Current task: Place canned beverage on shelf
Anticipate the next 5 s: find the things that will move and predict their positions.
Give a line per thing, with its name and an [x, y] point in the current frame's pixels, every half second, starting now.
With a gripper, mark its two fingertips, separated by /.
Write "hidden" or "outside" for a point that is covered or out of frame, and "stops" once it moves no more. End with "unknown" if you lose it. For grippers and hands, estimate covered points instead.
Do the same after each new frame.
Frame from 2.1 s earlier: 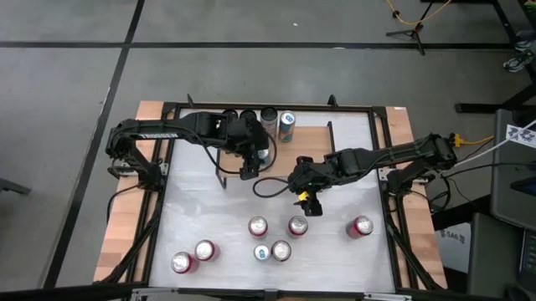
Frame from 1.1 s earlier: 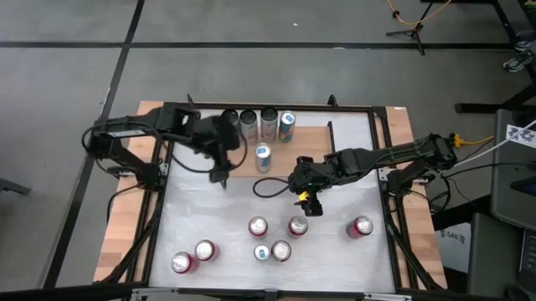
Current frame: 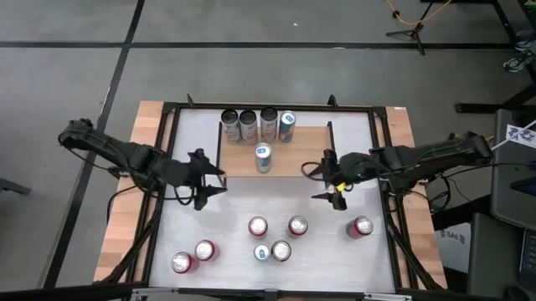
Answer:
robot's left gripper: [226, 174]/[228, 190] [253, 177]/[254, 194] [260, 169]/[264, 184] [257, 161]/[263, 176] [253, 154]/[260, 169] stops
robot's right gripper: [311, 196]/[308, 176] [292, 181]/[293, 160] [275, 170]/[279, 151] [270, 177]/[271, 158] [271, 181]/[271, 162] [275, 175]/[275, 155] [270, 163]/[272, 141] [265, 158]/[268, 136] [260, 154]/[266, 133] [257, 154]/[264, 134] [256, 156]/[263, 137]

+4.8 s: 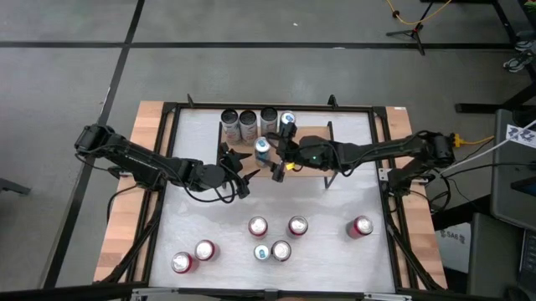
slim blue and silver can: [262, 152] [262, 152] [269, 151] [277, 149] [284, 147] [294, 139] [304, 130] [306, 127] [306, 125] stops
robot's right gripper: [256, 156]/[263, 137] [256, 156]/[263, 137] [257, 154]/[262, 139] [259, 152]/[263, 140] [279, 145]/[284, 133] [305, 135]/[311, 123] [307, 127]/[314, 116] [303, 123]/[310, 113] [300, 122]/[308, 113] [297, 122]/[305, 112] [296, 125]/[305, 113]

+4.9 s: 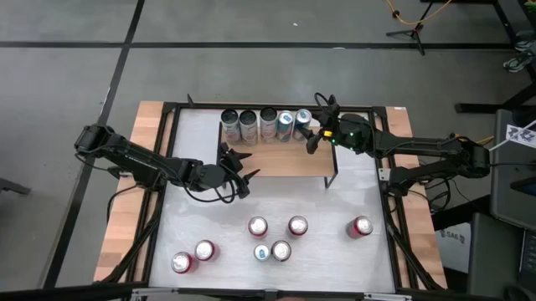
robot's left gripper: [252, 155]/[260, 169] [252, 155]/[260, 169] [253, 157]/[260, 171] [258, 185]/[260, 203] [258, 215]/[256, 235] [261, 237]/[258, 257] [262, 236]/[259, 256] [263, 232]/[259, 256] [260, 234]/[257, 257] [262, 238]/[260, 260] [266, 237]/[264, 260]
robot's right gripper: [296, 125]/[305, 113] [299, 125]/[307, 113] [313, 126]/[320, 113] [317, 165]/[314, 147] [316, 190]/[310, 172] [309, 210]/[302, 193] stops

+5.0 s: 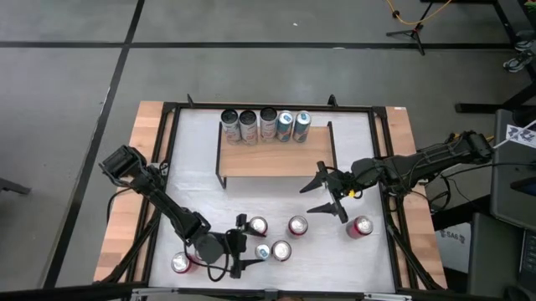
slim blue and silver can: [263, 251] [263, 251] [263, 251] [263, 251] [264, 250] [264, 250] [266, 211] [266, 183] [262, 171] [257, 158] [256, 156]
robot's left gripper: [266, 237]/[264, 260] [265, 240]/[263, 263] [263, 241]/[260, 263] [266, 241]/[263, 263] [268, 242]/[265, 263] [269, 243]/[266, 259] [268, 219]/[266, 236] [260, 153]/[263, 169] [260, 143]/[264, 157] stops

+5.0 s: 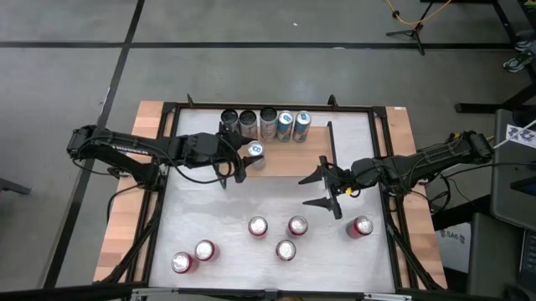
robot's left gripper: [257, 141]/[262, 155] [257, 141]/[262, 154] [257, 140]/[262, 153] [256, 141]/[261, 154] [256, 142]/[261, 156] [256, 140]/[262, 158] [257, 134]/[263, 153] [242, 131]/[247, 150] [227, 152]/[231, 165] [239, 162]/[243, 172] [241, 156]/[246, 165]
robot's right gripper: [302, 202]/[299, 184] [302, 202]/[299, 184] [302, 202]/[299, 184] [302, 202]/[299, 184] [302, 202]/[299, 184] [302, 202]/[299, 184] [302, 202]/[299, 184] [302, 202]/[299, 184] [290, 193]/[290, 175] [270, 177]/[273, 161] [263, 166]/[268, 152]

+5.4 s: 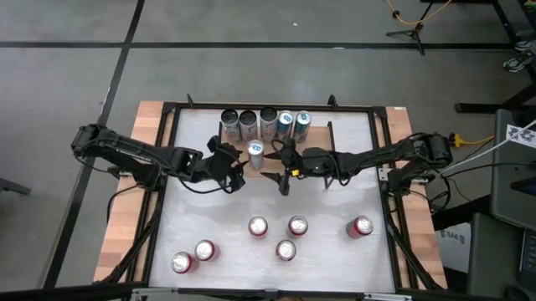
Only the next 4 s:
robot's right gripper: [260, 172]/[264, 157] [261, 180]/[262, 165] [261, 182]/[262, 166] [262, 172]/[265, 157] [260, 173]/[263, 157] [261, 183]/[261, 166] [264, 186]/[262, 170] [266, 174]/[268, 157] [262, 174]/[263, 157]

